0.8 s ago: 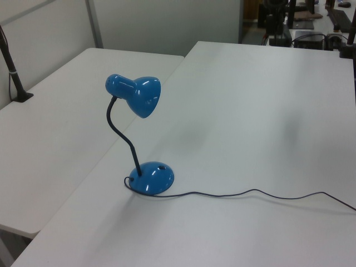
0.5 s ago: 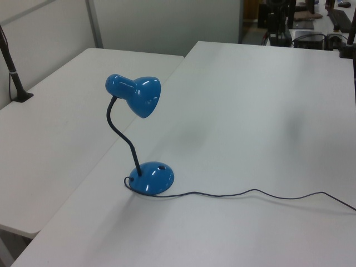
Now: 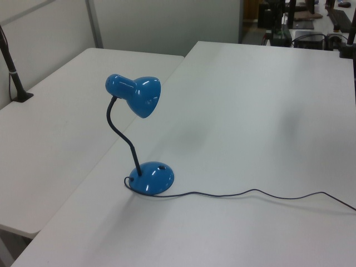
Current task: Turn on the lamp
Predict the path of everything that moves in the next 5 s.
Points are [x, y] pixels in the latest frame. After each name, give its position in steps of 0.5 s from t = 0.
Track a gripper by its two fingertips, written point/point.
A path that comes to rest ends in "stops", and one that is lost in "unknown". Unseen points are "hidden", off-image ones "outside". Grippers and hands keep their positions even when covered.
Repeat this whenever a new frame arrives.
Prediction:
gripper: [278, 30]/[270, 40] [277, 30]/[269, 40] [274, 36]/[269, 42] [268, 43]/[268, 43] [251, 54]/[251, 54] [231, 80]/[231, 80] [199, 121]/[199, 121] [183, 145]/[183, 146] [171, 152]/[172, 153] [159, 158]/[160, 159] [157, 164]/[157, 165]

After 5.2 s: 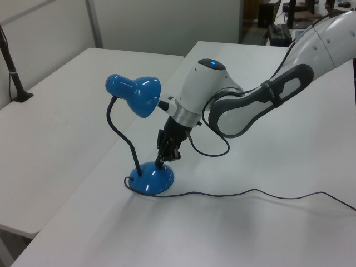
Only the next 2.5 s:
gripper: [157, 165]/[157, 166] [157, 166]/[158, 166] [156, 167]/[156, 168] [155, 167]/[155, 168] [168, 139]/[169, 140] [212, 105]/[212, 107]

